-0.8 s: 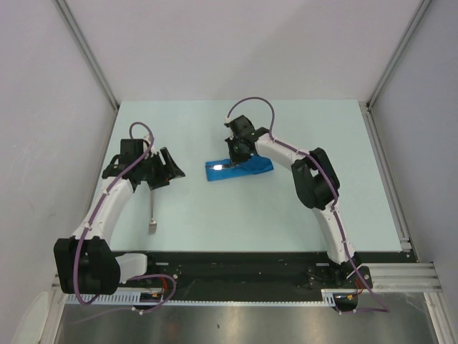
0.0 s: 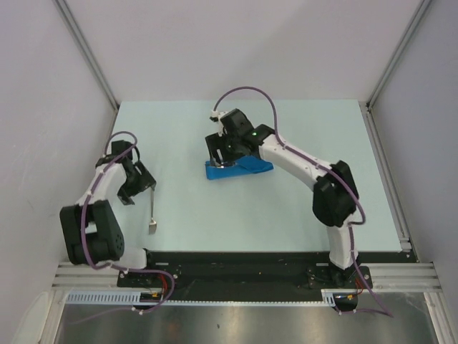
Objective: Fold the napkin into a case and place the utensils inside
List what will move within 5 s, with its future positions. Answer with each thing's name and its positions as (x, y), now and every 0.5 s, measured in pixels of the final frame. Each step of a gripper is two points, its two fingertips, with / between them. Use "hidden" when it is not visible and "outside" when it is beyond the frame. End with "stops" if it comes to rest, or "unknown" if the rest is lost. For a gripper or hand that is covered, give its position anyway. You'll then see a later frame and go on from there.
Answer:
silver fork: (152, 211) (177, 203) (201, 195) (216, 190) (217, 191) (223, 193) (232, 181) (235, 178) (234, 176) (223, 171) (214, 170)
robot's left gripper: (134, 202)/(152, 190) (151, 202)/(151, 202) (199, 176)/(199, 176) (219, 181)/(219, 181) (220, 182)/(220, 182) (219, 182)/(227, 183) (212, 209)/(225, 207) (210, 202)/(215, 198) (216, 196)/(217, 195) (194, 166)/(194, 166) (187, 180)/(187, 180)
robot's right gripper: (213, 164)/(229, 158) (229, 173)/(248, 165) (224, 166)/(240, 166) (225, 162)/(233, 164) (223, 162)/(230, 164) (231, 163)/(232, 163) (252, 152)/(252, 152) (255, 153)/(255, 153) (255, 151)/(255, 151) (265, 136)/(274, 146) (280, 158)/(281, 158)

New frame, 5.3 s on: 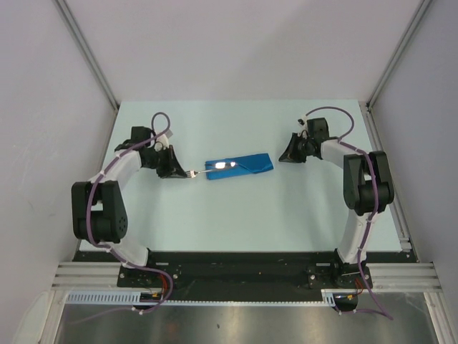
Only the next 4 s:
silver fork: (211, 170) (215, 170) (224, 169) (231, 168) (235, 167) stops
robot's left gripper: (186, 176)/(186, 176) (189, 175)/(189, 175) (202, 174)/(202, 174) (210, 175)/(210, 175) (214, 171)/(214, 171) (214, 172)/(219, 169) (203, 168)/(215, 162) (215, 161)/(233, 162) (231, 205)/(249, 214)
robot's right gripper: (281, 160)/(281, 160) (280, 161)/(280, 161) (277, 163)/(277, 163) (276, 163)/(276, 163) (275, 163)/(275, 163) (275, 163)/(275, 163) (275, 163)/(275, 163) (284, 161)/(304, 165) (278, 196)/(299, 198)

